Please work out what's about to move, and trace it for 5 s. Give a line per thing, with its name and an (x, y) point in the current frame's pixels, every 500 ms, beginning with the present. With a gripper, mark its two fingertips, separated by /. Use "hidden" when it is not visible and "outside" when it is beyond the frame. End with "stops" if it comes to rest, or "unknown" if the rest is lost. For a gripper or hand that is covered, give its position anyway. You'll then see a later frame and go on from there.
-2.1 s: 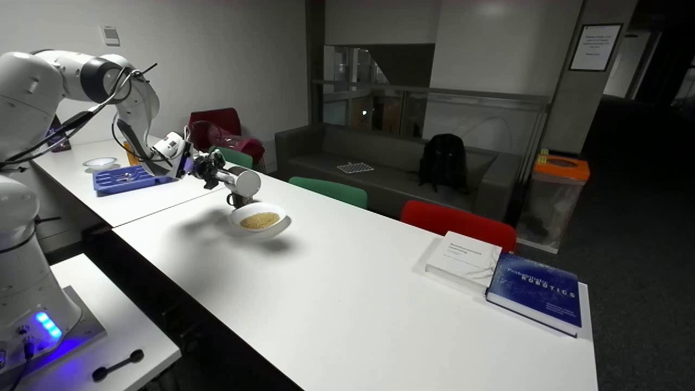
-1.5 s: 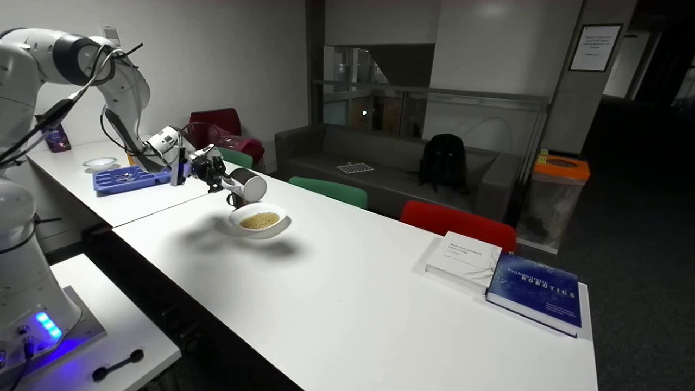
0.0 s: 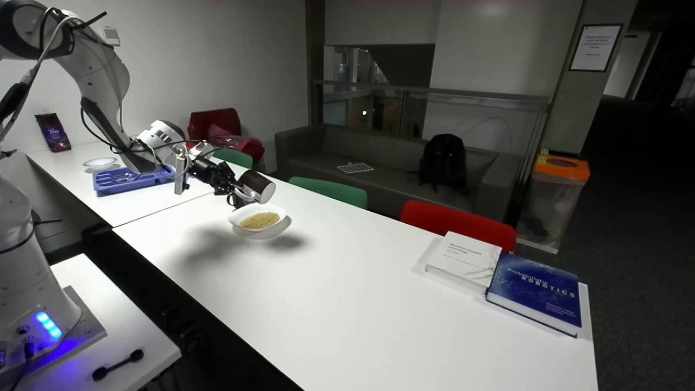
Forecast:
dark mug with white handle: (256, 187) (255, 187) (255, 187) (257, 187) (257, 189) (256, 191) (256, 195) (256, 195) (255, 199) stops
gripper: (244, 189)/(243, 193) (245, 189)/(243, 193) (248, 190)/(246, 194) (250, 191)/(248, 195) (251, 193)/(248, 196) (250, 196)/(248, 199) (250, 198)/(247, 202) (250, 198)/(247, 202) (249, 202)/(246, 205) (249, 205)/(246, 208) (246, 208)/(243, 211)

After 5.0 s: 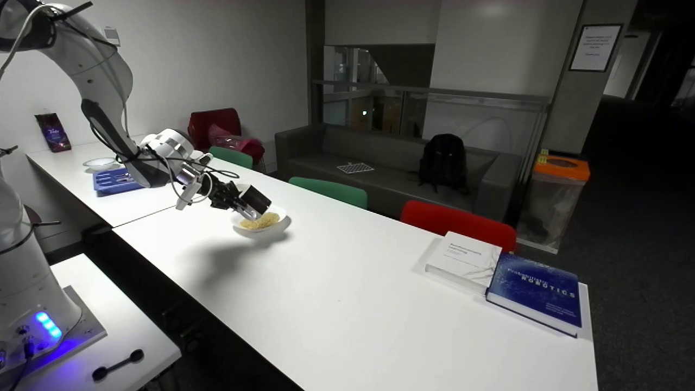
dark mug with white handle: (253, 202) (253, 200) (250, 195) (246, 198) (245, 204) (246, 213) (246, 225) (247, 236) (246, 242) (247, 246) (248, 248)
gripper: (246, 208)/(243, 211) (245, 207)/(242, 209) (242, 204)/(238, 206) (236, 207)/(232, 208) (235, 212)/(231, 213) (235, 220)/(230, 220) (234, 236)/(230, 236) (236, 245)/(231, 245) (233, 251)/(228, 251) (232, 254)/(227, 253) (239, 251)/(223, 250)

